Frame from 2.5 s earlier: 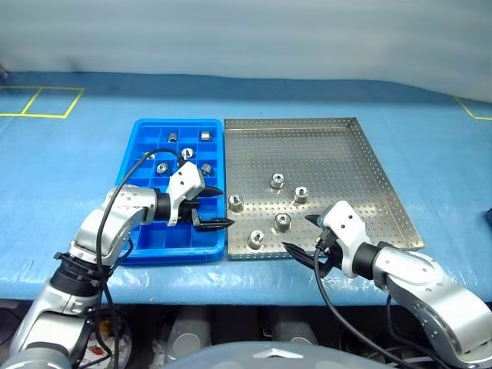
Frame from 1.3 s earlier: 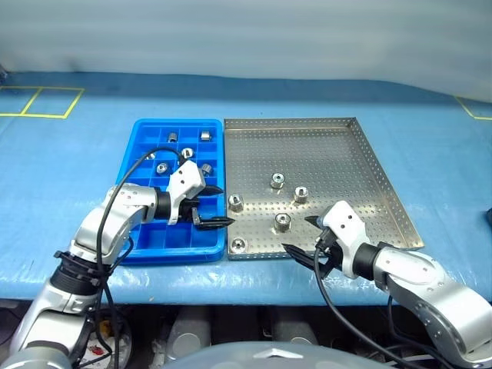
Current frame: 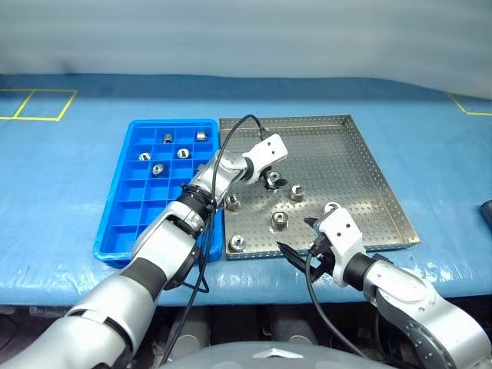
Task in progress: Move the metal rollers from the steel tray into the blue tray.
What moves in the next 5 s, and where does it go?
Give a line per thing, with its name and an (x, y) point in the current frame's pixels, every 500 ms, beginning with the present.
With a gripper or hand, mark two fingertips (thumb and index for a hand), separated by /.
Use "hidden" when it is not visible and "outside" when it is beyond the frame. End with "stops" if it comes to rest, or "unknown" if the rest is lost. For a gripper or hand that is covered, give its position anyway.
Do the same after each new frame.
metal roller: (237, 244) (237, 244) (237, 244) (242, 243) (252, 242) (254, 242) (249, 242) (243, 243) (237, 242) (234, 242) (238, 242)
metal roller: (274, 179) (277, 182) (266, 165) (203, 146) (167, 163) (160, 176) hidden (142, 185) (131, 191) (127, 194) hidden
metal roller: (297, 193) (297, 193) (297, 193) (306, 195) (317, 200) (320, 201) (313, 198) (305, 195) (295, 192) (291, 191) (260, 180)
metal roller: (280, 221) (279, 221) (280, 221) hidden hidden hidden (292, 224) (287, 222) (278, 220) (274, 219) hidden
metal roller: (232, 202) (232, 202) (233, 202) (240, 202) (250, 201) (252, 201) (247, 201) (240, 201) hidden hidden hidden
wide metal roller: (332, 210) (331, 210) hidden (342, 216) (352, 222) (354, 223) (347, 218) (341, 214) (331, 209) (326, 207) (334, 211)
left gripper: (278, 167)/(288, 181) (279, 175)/(287, 183) (269, 155)/(276, 162) (200, 137)/(210, 141) (162, 157)/(171, 159) (156, 168)/(171, 170) (200, 131)/(230, 145) (281, 143)/(294, 171) (297, 168)/(313, 184) (292, 185)/(301, 197) (257, 173)/(270, 184)
right gripper: (277, 242)/(304, 220) (278, 241)/(306, 219) (271, 236)/(297, 214) (248, 233)/(271, 206) (236, 237)/(255, 208) (238, 239)/(258, 211) (254, 235)/(279, 211) (274, 240)/(302, 220) (289, 244)/(322, 230) (292, 243)/(327, 231) (270, 236)/(300, 219)

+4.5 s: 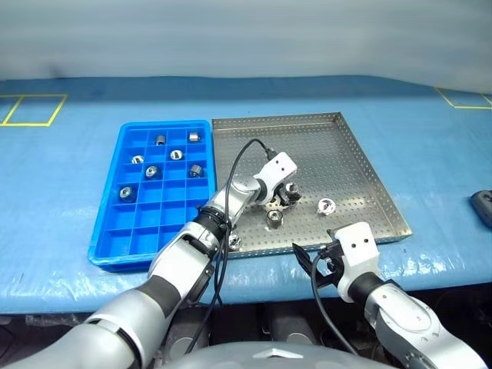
metal roller: (234, 242) (238, 242) (243, 243) (249, 243) (252, 243) (255, 242) (254, 242) (251, 243) (242, 243) (234, 243) (234, 243)
metal roller: (127, 194) hidden hidden hidden hidden (159, 176) (157, 177) (154, 181) (139, 186) (128, 192) (128, 192)
metal roller: (291, 191) (260, 180) (228, 168) (197, 168) (190, 181) (183, 195) (181, 201) hidden hidden (151, 213) (152, 213)
metal roller: (274, 219) hidden hidden hidden hidden (302, 227) (300, 226) (295, 224) (285, 222) (274, 219) (277, 210)
wide metal roller: (326, 207) (334, 211) (341, 214) (350, 220) (353, 222) (356, 224) (355, 223) (351, 221) (339, 214) (327, 208) (328, 208)
left gripper: (292, 185)/(301, 197) (257, 173)/(270, 184) (222, 161)/(239, 172) (189, 162)/(207, 173) (182, 174)/(201, 184) (176, 187)/(195, 196) (188, 183)/(213, 199) (223, 166)/(245, 192) (279, 178)/(291, 208) (281, 201)/(288, 231) (279, 200)/(284, 217)
right gripper: (292, 243)/(327, 231) (270, 236)/(300, 219) (248, 229)/(274, 207) (233, 229)/(254, 202) (232, 231)/(253, 204) (230, 232)/(252, 205) (242, 231)/(265, 207) (269, 231)/(295, 210) (291, 243)/(322, 228) (298, 249)/(334, 238) (290, 240)/(324, 226)

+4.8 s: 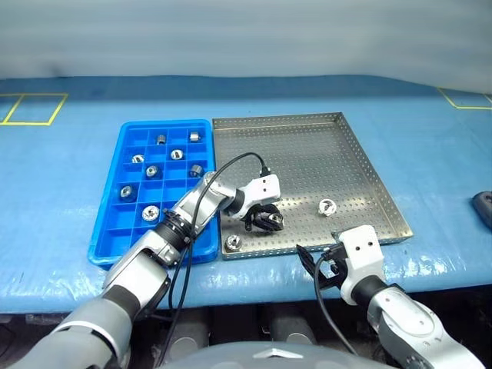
metal roller: (233, 243) (236, 243) (255, 244) (274, 248) (284, 251) (283, 250) (268, 247) (254, 244) stops
metal roller: (127, 193) (131, 191) (159, 180) (187, 171) (201, 167) (201, 166) (179, 172) (159, 178) stops
metal roller: (151, 214) (154, 211) (179, 202) (203, 195) (215, 193) (215, 192) (196, 196) (178, 201) stops
metal roller: (275, 221) (279, 194) (213, 198) (170, 204) (175, 207) hidden hidden (141, 226) stops
metal roller: hidden (231, 203) hidden (287, 208) hidden (286, 208) (271, 205) (254, 203) (252, 202) (255, 203) (269, 184)
wide metal roller: (327, 208) (331, 209) (356, 224) (383, 243) (398, 256) hidden hidden (358, 226) (356, 225) (357, 226) hidden
left gripper: (278, 210)/(282, 228) (281, 185)/(288, 201) (209, 191)/(223, 203) (162, 198)/(181, 206) (165, 194)/(189, 204) (186, 178)/(214, 196) (217, 178)/(243, 203) (233, 191)/(259, 217) (229, 197)/(254, 222) (225, 199)/(250, 222) (222, 198)/(249, 218)
right gripper: (296, 245)/(331, 233) (281, 231)/(312, 215) (246, 229)/(269, 204) (222, 229)/(240, 198) (225, 229)/(244, 199) (248, 220)/(271, 195) (263, 216)/(288, 195) (256, 216)/(277, 199) (248, 210)/(264, 196) (247, 206)/(260, 194) (259, 186)/(271, 176)

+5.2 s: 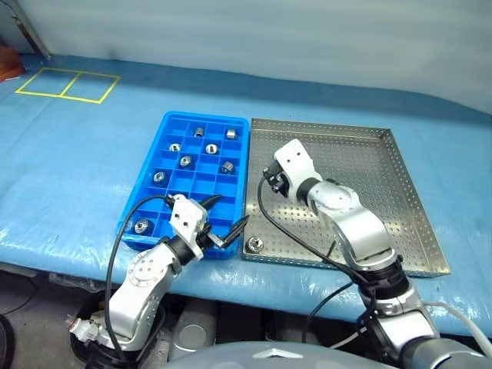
metal roller: (255, 244) (268, 247) (291, 254) (289, 253) (287, 253) (261, 247) (232, 244) (231, 244) hidden hidden hidden
metal roller: (160, 178) (178, 171) (211, 165) (210, 165) (208, 165) hidden (125, 194) (119, 198) (103, 209) (87, 220) (80, 223)
metal roller: (178, 201) (195, 196) (224, 191) (223, 191) (221, 191) hidden hidden (143, 218) (129, 227) (115, 237) (110, 240)
metal roller: (142, 226) hidden (189, 207) hidden hidden hidden (113, 247) (109, 253) (96, 266) (83, 279) (78, 284)
metal roller: (276, 171) (234, 168) (232, 173) (230, 174) (229, 176) hidden (151, 197) (145, 200) (131, 209) (116, 218) (110, 221)
wide metal roller: hidden (376, 239) (409, 268) hidden hidden hidden (327, 209) (322, 207) (310, 203) (298, 199) (290, 190)
left gripper: (221, 196)/(249, 216) (193, 198)/(224, 215) (193, 201)/(222, 219) (204, 200)/(232, 221) (215, 198)/(242, 223) (245, 175)/(265, 207) (284, 177)/(299, 209) (307, 178)/(327, 204) (301, 182)/(317, 202) (294, 186)/(307, 201) (288, 182)/(300, 194)
right gripper: (266, 174)/(278, 164) (226, 169)/(237, 159) (226, 175)/(238, 165) (255, 177)/(268, 166) (284, 179)/(298, 167) (324, 198)/(342, 189) (344, 216)/(363, 209) (350, 223)/(371, 215) (350, 229)/(373, 219) (351, 234)/(375, 224) (342, 230)/(366, 218)

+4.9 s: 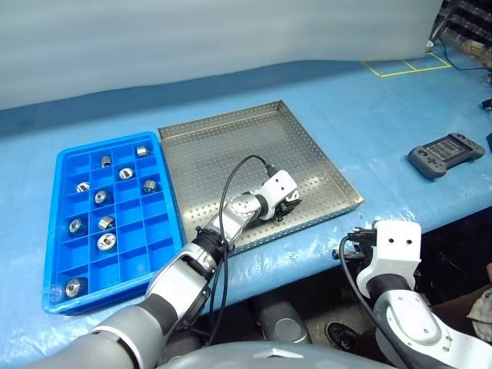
metal roller: hidden (217, 246) (240, 244) (246, 243) (245, 244) (244, 244) (246, 244) (245, 245) (248, 245) stops
metal roller: (77, 226) (95, 213) (133, 191) (144, 185) (142, 185) (141, 186) (143, 186) (144, 188) hidden hidden (156, 182)
metal roller: (107, 242) (123, 230) hidden hidden hidden hidden hidden hidden hidden (178, 205) (178, 205)
metal roller: (75, 288) (90, 271) hidden hidden hidden hidden hidden hidden hidden hidden hidden
metal roller: (107, 223) (124, 211) hidden hidden hidden hidden (168, 190) hidden hidden (180, 188) (181, 188)
wide metal roller: (291, 197) (284, 163) (227, 158) (202, 167) (197, 187) (201, 201) (208, 211) (211, 210) (218, 208) (222, 210) (223, 209)
left gripper: (291, 189)/(301, 201) (278, 156)/(299, 167) (219, 151)/(242, 160) (195, 159)/(216, 169) (191, 180)/(211, 190) (197, 192)/(215, 205) (202, 197)/(221, 216) (211, 181)/(233, 207) (201, 184)/(224, 209) (197, 187)/(221, 212) (197, 189)/(221, 214)
right gripper: (351, 235)/(375, 224) (310, 207)/(329, 196) (266, 202)/(272, 189) (254, 204)/(256, 191) (257, 205)/(259, 192) (258, 204)/(260, 191) (258, 206)/(261, 193) (281, 218)/(280, 202) (258, 228)/(276, 211) (247, 241)/(258, 228) (252, 248)/(261, 237)

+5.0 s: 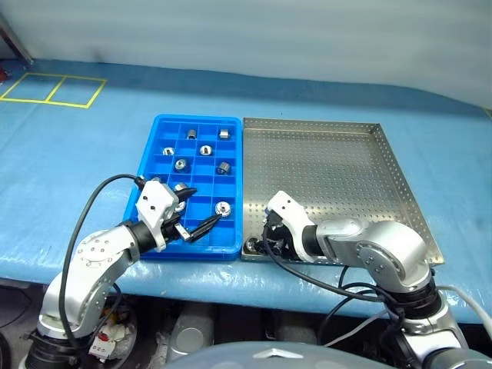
metal roller: (252, 246) (253, 246) (260, 241) (261, 199) (235, 213) (227, 223) stops
metal roller: (156, 182) (156, 182) (158, 181) (161, 181) (187, 174) (204, 169) (211, 168) stops
metal roller: (178, 205) (178, 205) (180, 204) (182, 204) (205, 198) (219, 195) (224, 194) stops
metal roller: hidden hidden hidden hidden (179, 218) (184, 216) (189, 214) stops
metal roller: (181, 188) (181, 188) (184, 188) (187, 188) (211, 183) (226, 181) (232, 180) (232, 179) (232, 179) (233, 167) (349, 204)
wide metal roller: (223, 209) (222, 209) (224, 208) (227, 208) hidden hidden hidden hidden (268, 224) stops
left gripper: (197, 189)/(221, 214) (200, 191)/(224, 217) (200, 190)/(224, 215) (189, 185)/(215, 208) (174, 195)/(203, 215) (170, 197)/(200, 217) (174, 194)/(204, 215) (178, 193)/(207, 215) (181, 193)/(210, 216) stops
right gripper: (252, 248)/(261, 237) (249, 248)/(259, 238) (256, 244)/(264, 233) (258, 203)/(268, 191) (231, 216)/(242, 205) (223, 226)/(236, 213) (226, 232)/(243, 212) (229, 233)/(247, 206) (230, 233)/(249, 202) stops
human hand: outside outside outside outside outside outside outside outside (237, 177)/(232, 169) (232, 165)/(229, 160) (349, 210)/(345, 199)

